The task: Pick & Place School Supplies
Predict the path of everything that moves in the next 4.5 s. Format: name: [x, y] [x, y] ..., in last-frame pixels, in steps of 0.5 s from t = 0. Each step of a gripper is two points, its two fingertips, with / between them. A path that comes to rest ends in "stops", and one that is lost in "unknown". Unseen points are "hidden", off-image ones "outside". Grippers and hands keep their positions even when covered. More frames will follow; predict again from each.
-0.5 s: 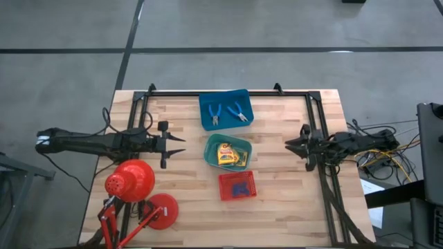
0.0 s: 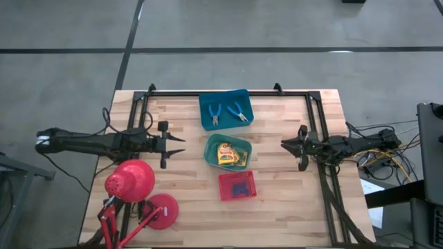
robot's left gripper: [185, 140]/[185, 148] [185, 140]/[185, 148] [185, 140]/[185, 148] [178, 136]/[178, 144] [167, 136]/[168, 144] [175, 142]/[176, 150] stops

